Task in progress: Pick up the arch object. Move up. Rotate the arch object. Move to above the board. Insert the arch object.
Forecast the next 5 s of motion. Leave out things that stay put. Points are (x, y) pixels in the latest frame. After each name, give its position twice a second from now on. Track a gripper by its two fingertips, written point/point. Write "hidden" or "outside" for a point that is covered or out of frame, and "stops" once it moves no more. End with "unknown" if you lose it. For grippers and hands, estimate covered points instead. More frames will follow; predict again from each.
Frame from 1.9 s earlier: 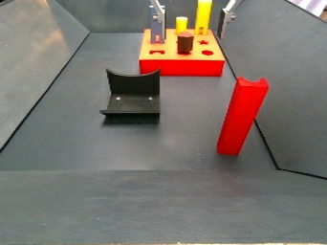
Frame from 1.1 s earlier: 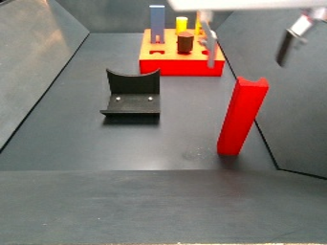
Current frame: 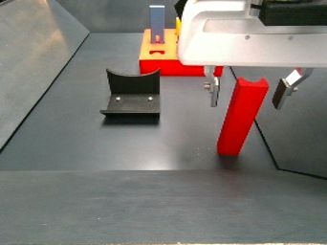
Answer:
red arch peg: (241, 117) (242, 117) (244, 116) (242, 100) (237, 73) (231, 47) (216, 24) (213, 20) stops
gripper: (217, 103)/(271, 105) (232, 103)/(256, 104) (235, 102)/(259, 103) (233, 100)/(258, 102) (243, 76)/(271, 78) (220, 30)/(245, 32) outside/(227, 0) outside/(228, 2) outside/(226, 3) outside/(222, 2) outside/(218, 2)

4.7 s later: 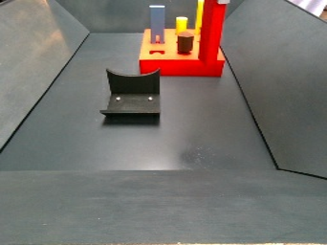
red arch peg: (212, 19) (211, 19) (211, 18) (211, 18) (211, 18) (211, 18) (210, 33) (208, 52) (206, 64) (204, 71) (205, 71)
gripper: outside/(220, 2) outside/(216, 2) outside/(213, 1) outside/(209, 1) outside/(206, 0) outside (226, 3)/(205, 3) (219, 36)/(200, 36) (214, 59)/(196, 59) (214, 59)/(196, 59) (224, 58)/(185, 58)

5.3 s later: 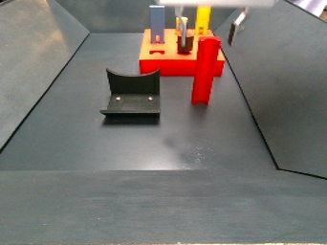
gripper: (226, 45)/(186, 45) (233, 22)/(190, 22) (230, 20)/(193, 25) (225, 18)/(198, 28) (218, 17)/(206, 30) (211, 16)/(214, 31) (204, 16)/(223, 31) (198, 17)/(229, 30) (193, 18)/(233, 29) (190, 20)/(235, 26) (190, 23)/(235, 24)

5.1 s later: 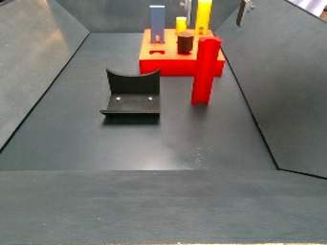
red arch peg: (205, 71) (205, 71) (207, 64) (214, 43) (223, 17) (227, 3) (213, 1) hidden hidden (175, 1) (161, 9)
gripper: (190, 23)/(235, 24) (189, 49)/(230, 49) (198, 58)/(216, 58) (205, 32)/(225, 33) outside outside outside outside outside outside outside

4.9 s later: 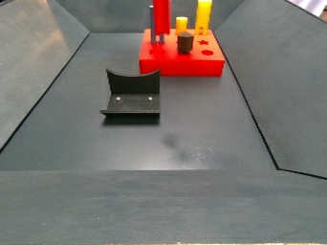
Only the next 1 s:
red arch peg: (162, 5) (155, 25) (156, 33)
gripper: outside (145, 7)/(160, 7) (148, 19)/(162, 19)

